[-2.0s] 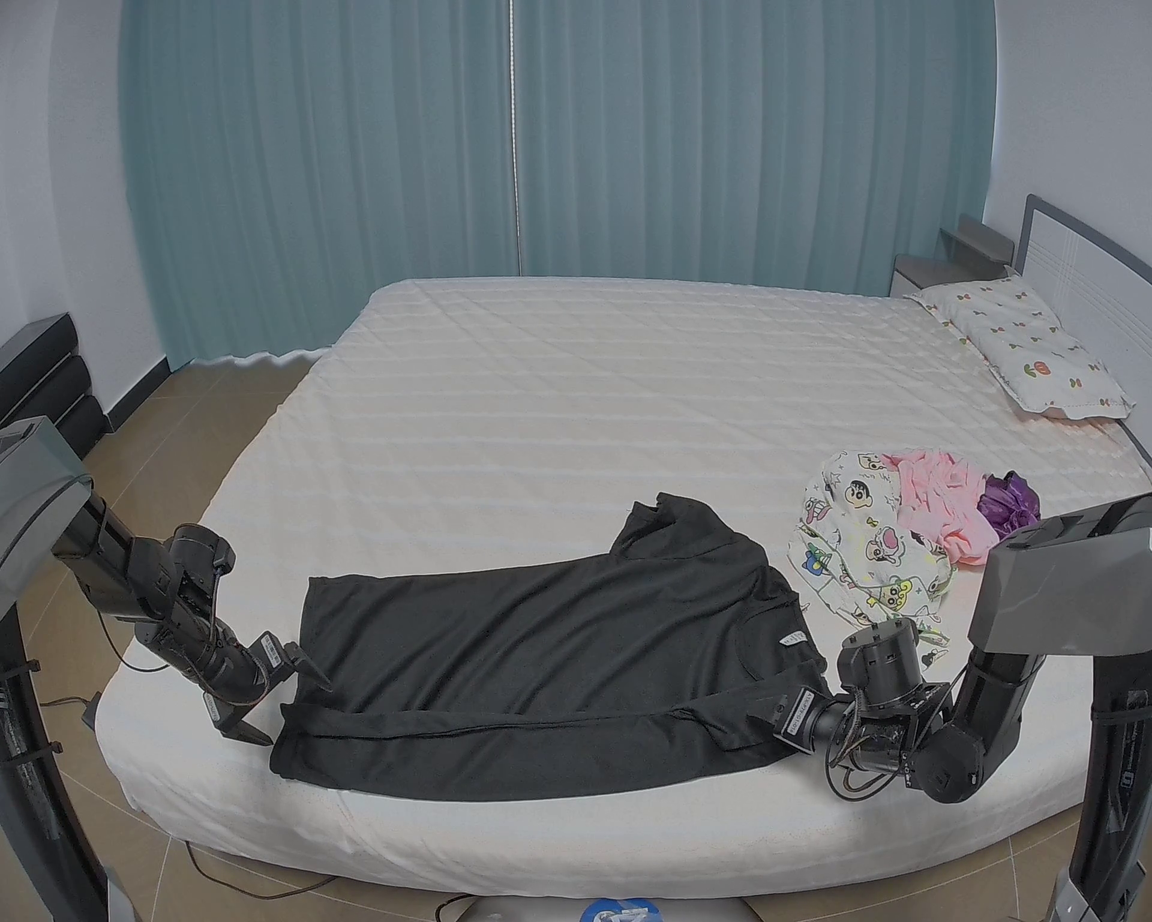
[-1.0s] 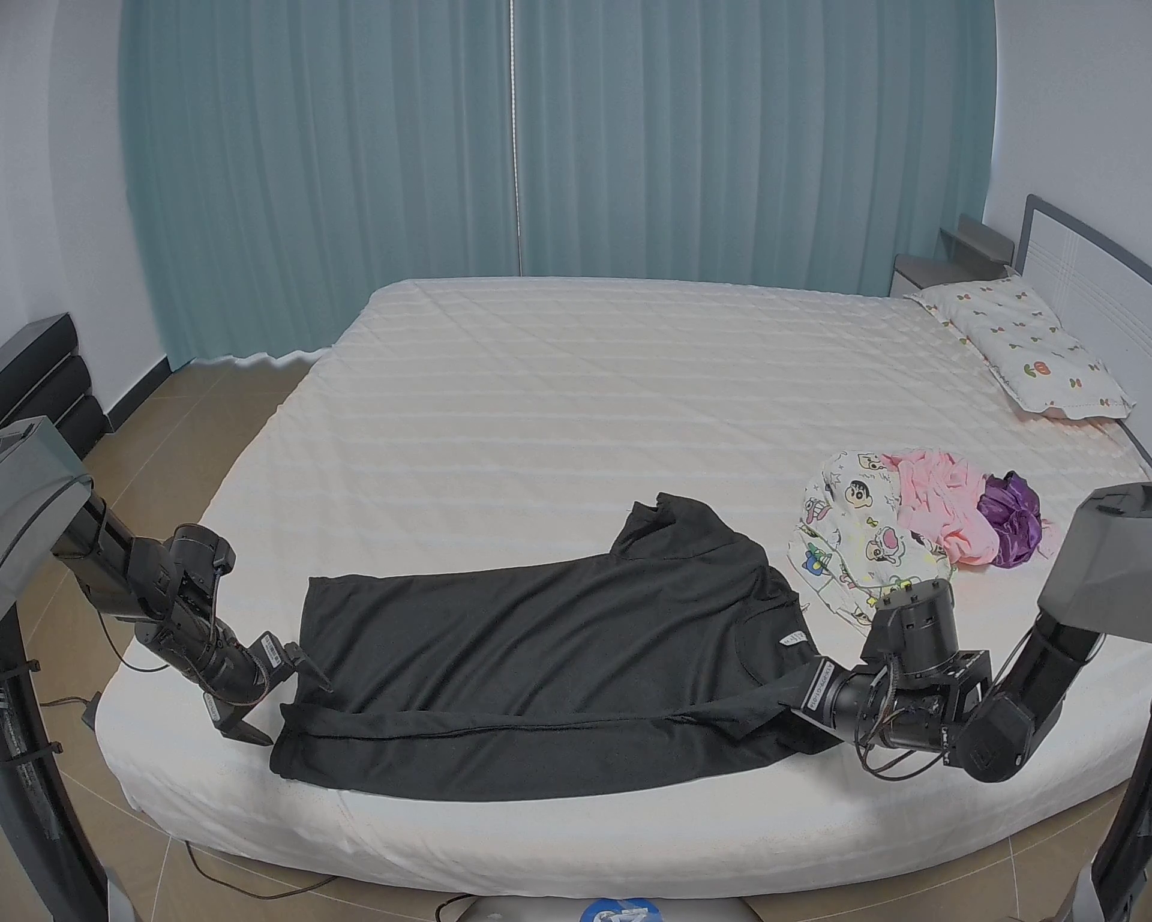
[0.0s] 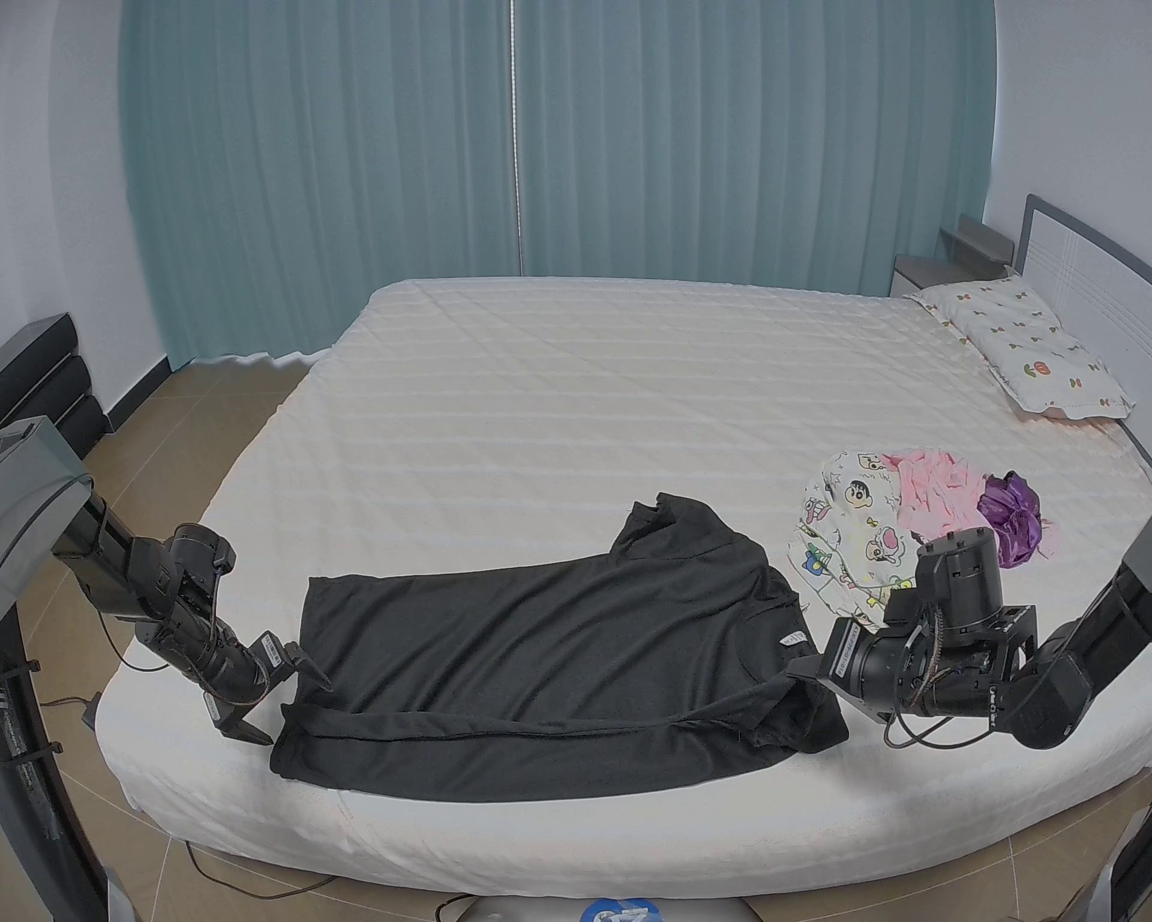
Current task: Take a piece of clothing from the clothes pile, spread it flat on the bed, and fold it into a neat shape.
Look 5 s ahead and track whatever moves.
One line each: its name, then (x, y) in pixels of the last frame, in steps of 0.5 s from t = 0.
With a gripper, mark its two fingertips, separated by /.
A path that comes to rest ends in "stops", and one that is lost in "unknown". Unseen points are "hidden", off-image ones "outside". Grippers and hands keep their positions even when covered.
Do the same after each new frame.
robot's left gripper: (273, 738)/(329, 686) (273, 738)/(329, 687) (273, 739)/(329, 687) (273, 739)/(329, 687) (273, 740)/(329, 689) (273, 740)/(329, 689) (273, 740)/(329, 689) (273, 740)/(329, 689) (272, 736)/(327, 682) (299, 698)/(346, 630) (336, 734)/(395, 674)
robot's right gripper: (794, 667)/(797, 669) (771, 681)/(835, 711) (770, 639)/(827, 671) (765, 648)/(821, 674) (777, 643)/(830, 671) (794, 673)/(806, 678) (814, 669)/(817, 670) (796, 645)/(845, 674) (806, 621)/(851, 660) (802, 623)/(847, 662) (796, 629)/(842, 667)

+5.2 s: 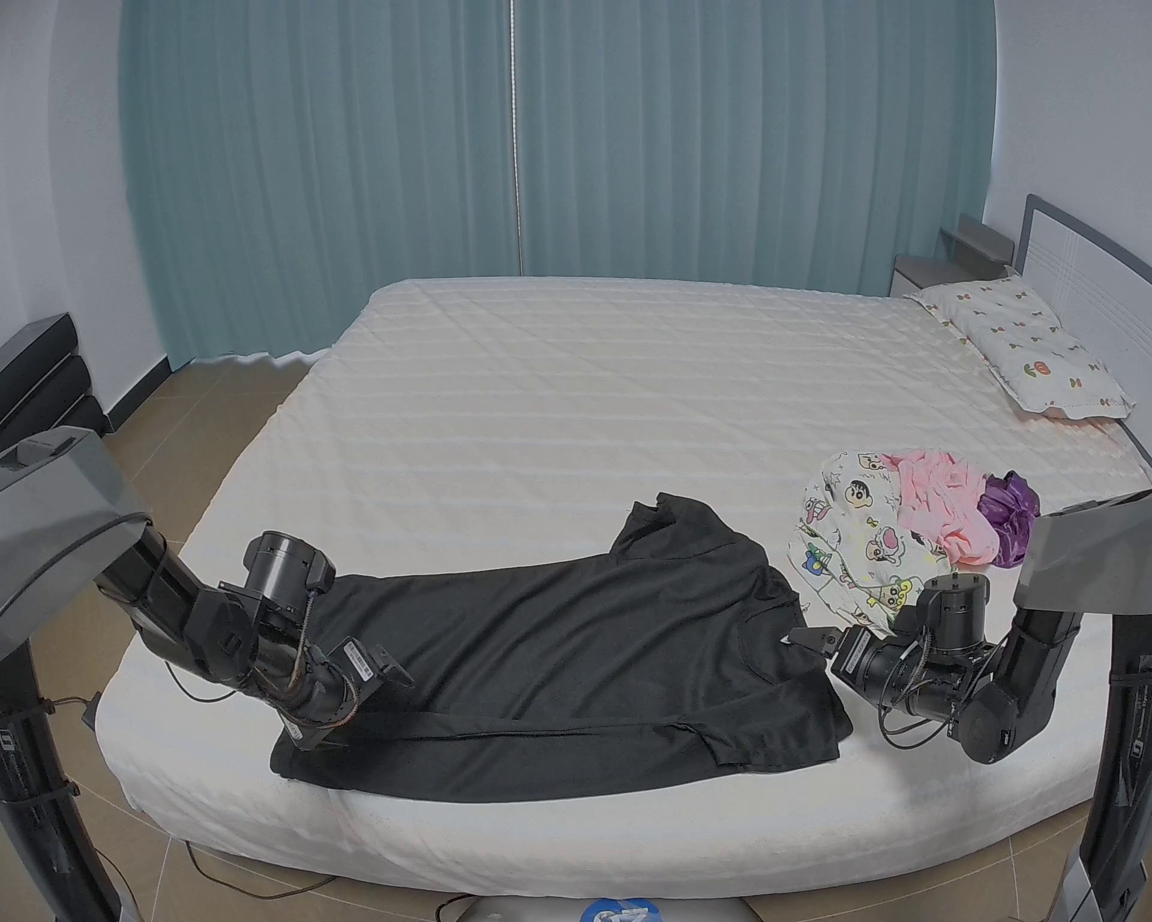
robot's left gripper: (349, 738)/(411, 684) (359, 752)/(425, 703) (349, 732)/(411, 680) (321, 686)/(367, 621) (299, 690)/(347, 630) (288, 697)/(342, 650) (304, 699)/(348, 664) (308, 702)/(311, 700) stops
robot's right gripper: (794, 631)/(840, 668) (793, 632)/(839, 670) (789, 634)/(835, 671) (790, 636)/(837, 673) (791, 633)/(837, 670) (789, 635)/(836, 671) (786, 636)/(833, 672) (789, 620)/(834, 655) (773, 633)/(822, 658) (771, 654)/(820, 672) (794, 679)/(797, 680)

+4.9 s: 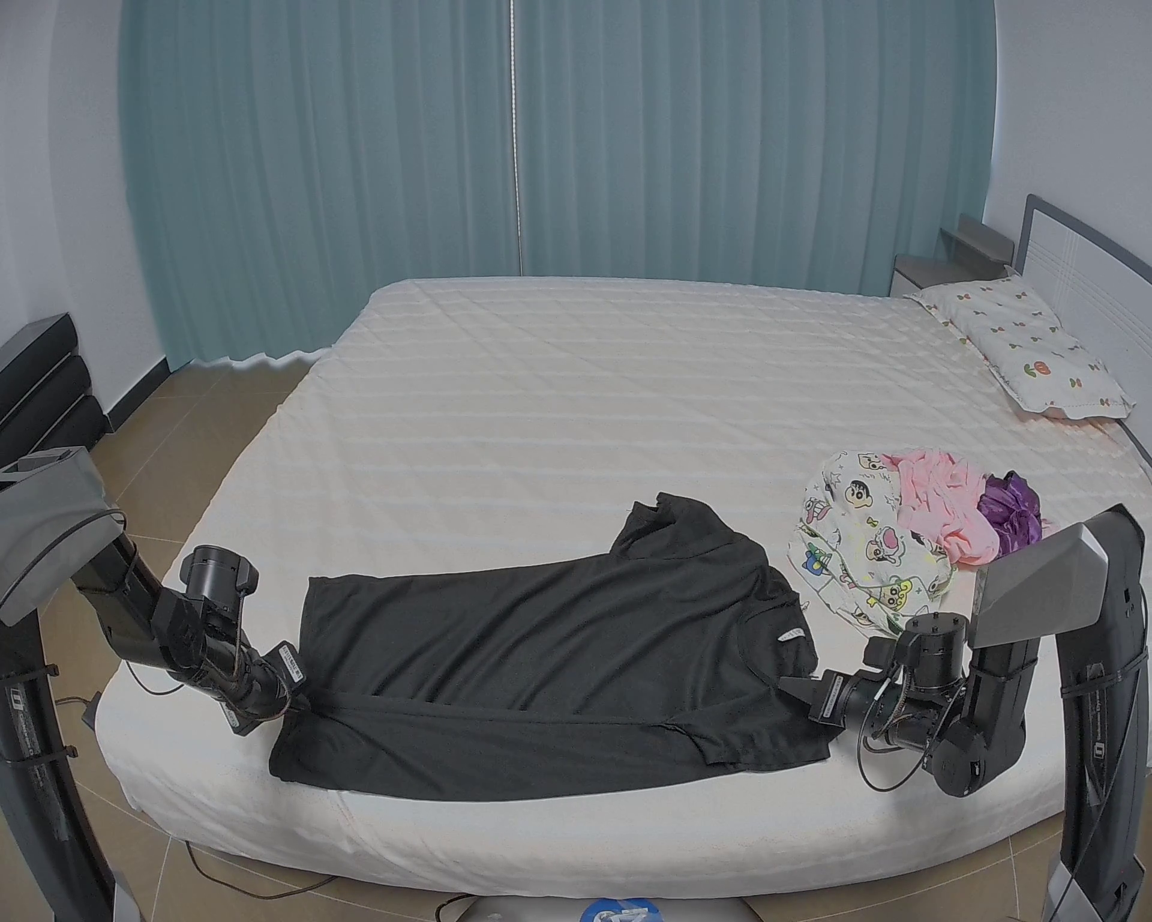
black T-shirt: (565, 664) (565, 663) (563, 657) (563, 657) (562, 657) (566, 663) (577, 676) (588, 690) stops
robot's left gripper: (304, 707)/(307, 704) (304, 709)/(307, 706) (304, 711)/(307, 708) (301, 712)/(309, 706) (273, 722)/(329, 676) (262, 707)/(316, 658) (263, 708)/(317, 658) (270, 688)/(319, 631) (309, 625)/(361, 573) (327, 615)/(381, 573) (336, 620)/(376, 589)
robot's right gripper: (789, 678)/(800, 681) (807, 659)/(810, 660) (810, 633)/(813, 634) (800, 646)/(806, 649) (793, 633)/(835, 664) (801, 623)/(840, 657) (798, 624)/(838, 658) (798, 622)/(837, 656) (797, 624)/(837, 658) (793, 628)/(834, 661) (779, 613)/(820, 645)

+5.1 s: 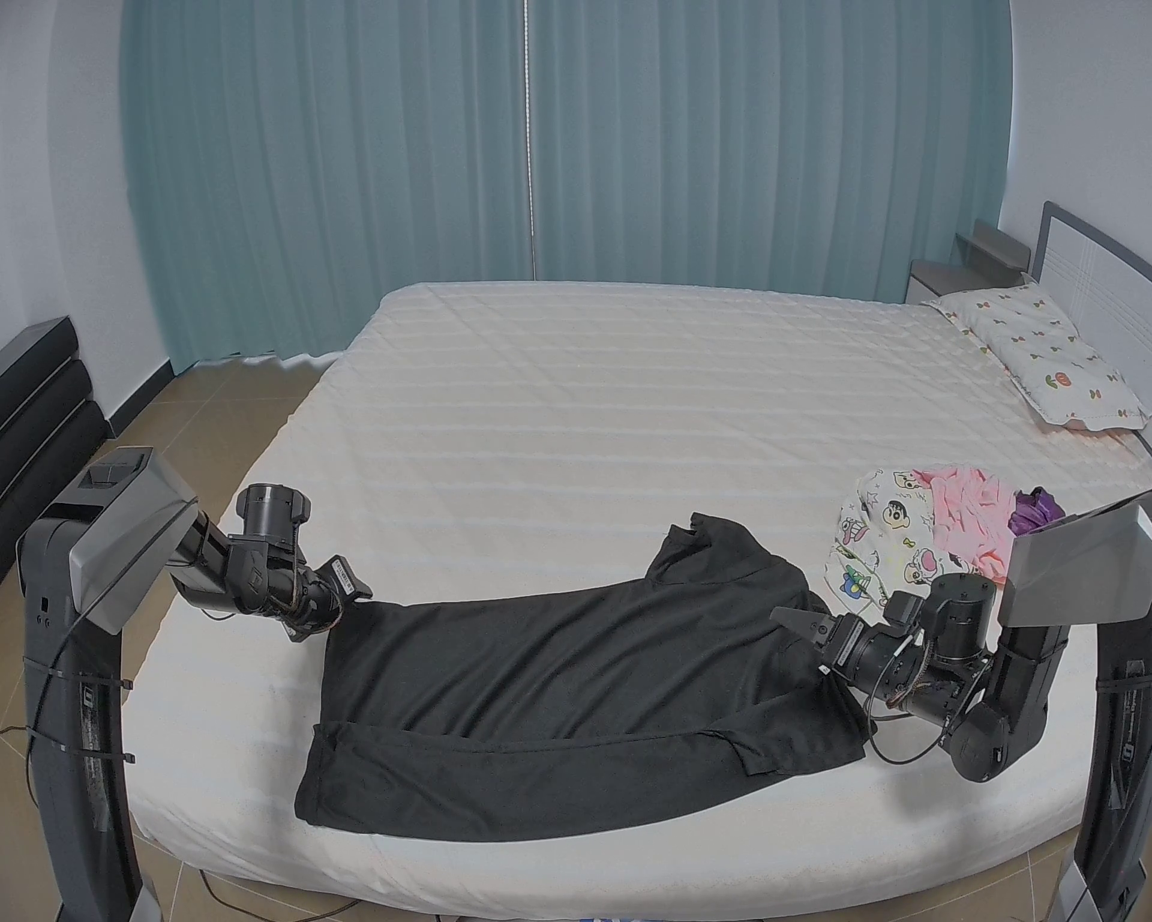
black T-shirt: (592, 695) (592, 695) (592, 695) (592, 695) (592, 695) (586, 684) (581, 672) (577, 664) (574, 661) stops
robot's left gripper: (347, 614)/(366, 599) (350, 613)/(353, 610) (345, 612)/(349, 609) (344, 614)/(347, 611) (342, 611)/(345, 608) (325, 578)/(327, 574) (309, 562)/(311, 558) (299, 553)/(301, 549) (286, 547)/(288, 543) stops
robot's right gripper: (779, 603)/(820, 635) (767, 550)/(817, 580) (739, 501)/(796, 526) (732, 536)/(788, 557) (762, 541)/(765, 543) (769, 507)/(772, 508) (777, 505)/(780, 506) (780, 480)/(783, 481) (788, 492)/(791, 493) (793, 486)/(796, 487) (805, 491)/(808, 492)

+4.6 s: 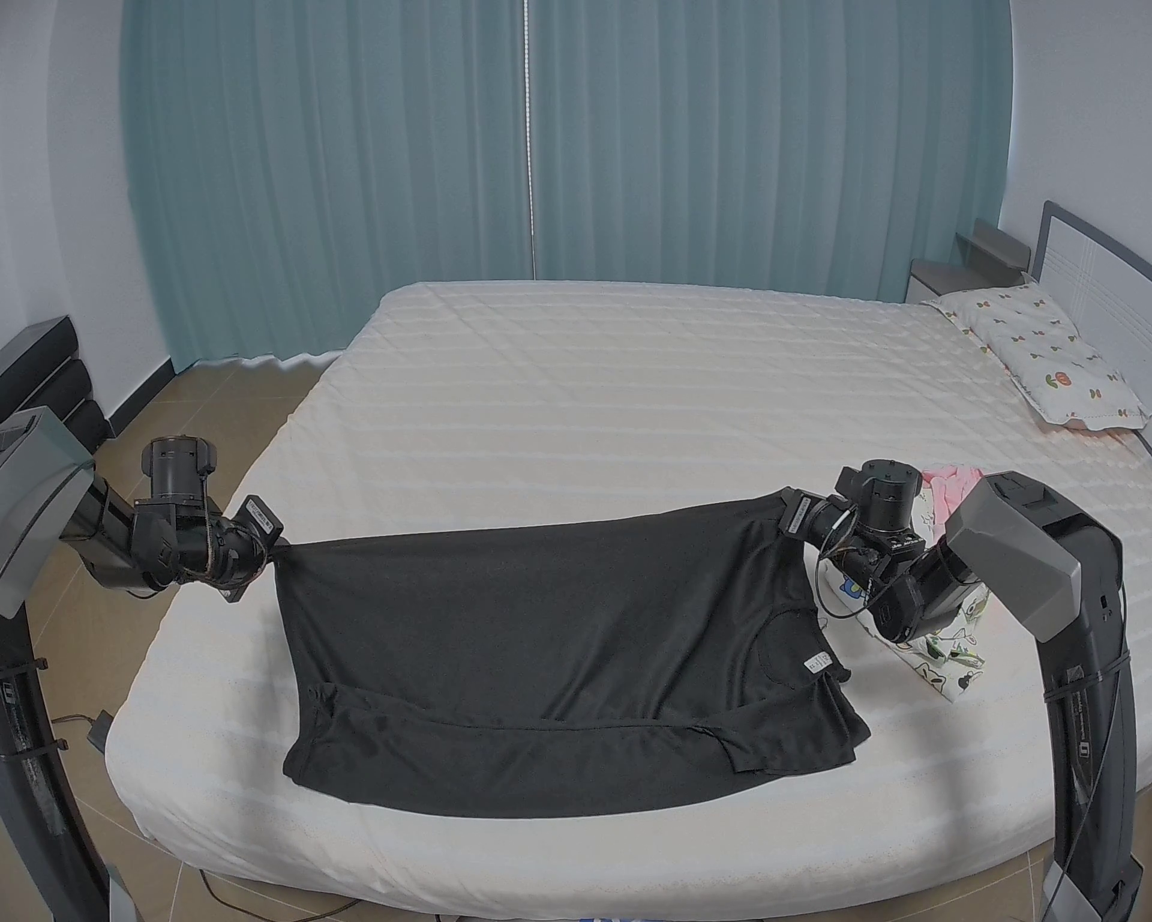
black T-shirt: (571, 654) (574, 655) (574, 672) (578, 700) (580, 717) stops
robot's left gripper: (284, 550)/(287, 546) (288, 554)/(290, 550) (290, 577)/(293, 574) (290, 633)/(293, 630) (295, 685)/(317, 671) (267, 706)/(317, 653) (285, 674)/(320, 604) (289, 685)/(325, 617) (286, 696)/(323, 628) (277, 713)/(320, 652) (286, 716)/(321, 674)
robot's right gripper: (794, 491)/(798, 492) (805, 487)/(808, 488) (813, 521)/(817, 521) (819, 611)/(823, 611) (809, 653)/(831, 653) (800, 598)/(855, 611) (747, 610)/(802, 628) (775, 633)/(778, 635) (789, 641)/(792, 642) (790, 626)/(833, 645) (806, 628)/(855, 664)

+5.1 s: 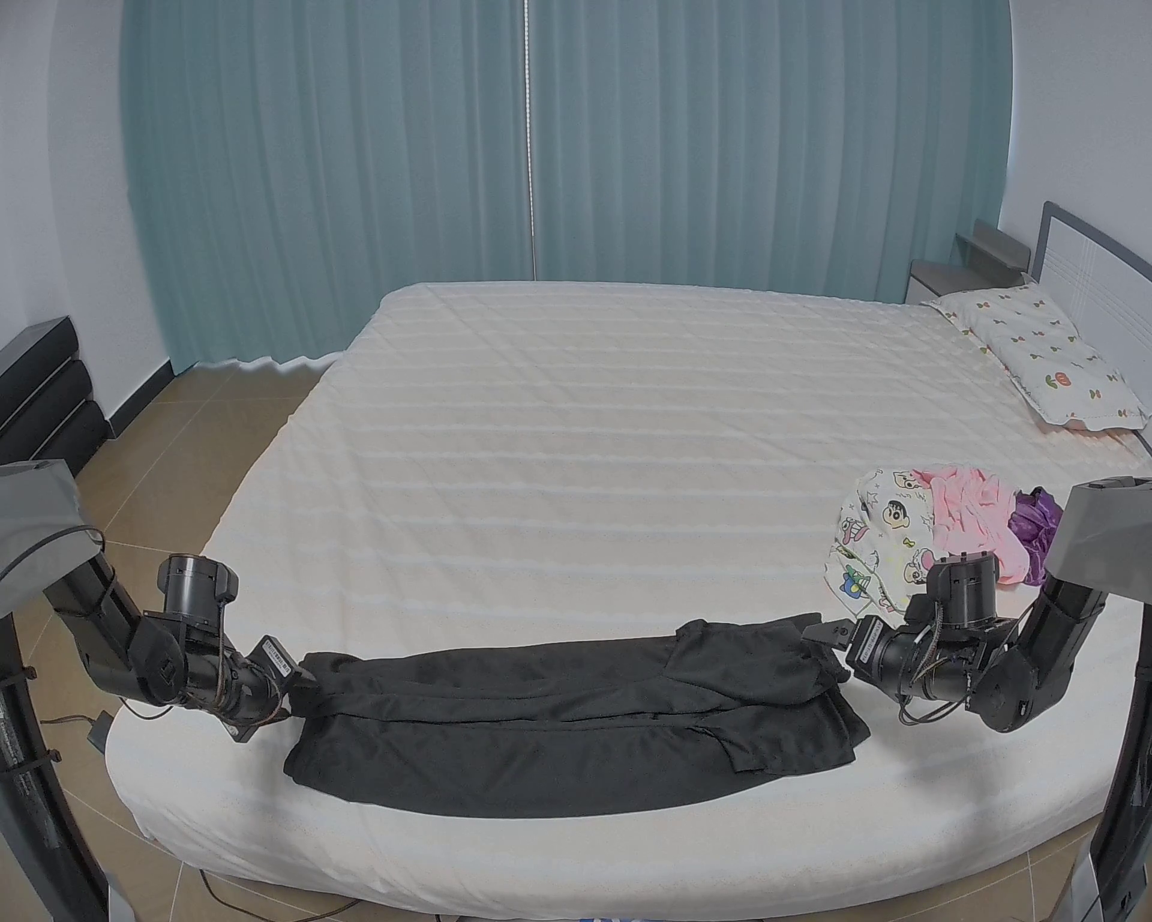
black T-shirt: (580, 720) (578, 719) (576, 719) (575, 716) (568, 676) (568, 659) (570, 654) (573, 656) (574, 665) (575, 684) (578, 701)
robot's left gripper: (295, 706)/(311, 688) (297, 667)/(299, 663) (294, 649)/(297, 645) (294, 637)/(296, 633) (289, 548)/(291, 543) (284, 529)/(285, 524) (272, 545)/(274, 541) (283, 549)/(284, 545) (296, 551)/(298, 547) (301, 586)/(303, 583) (304, 649)/(307, 646)
robot's right gripper: (808, 630)/(857, 670) (778, 661)/(834, 707) (767, 637)/(819, 693) (793, 649)/(796, 653) (801, 522)/(803, 526) (808, 512)/(810, 515) (800, 477)/(802, 480) (797, 491)/(799, 494) (785, 510)/(787, 513) (793, 551)/(796, 553) (805, 617)/(808, 619)

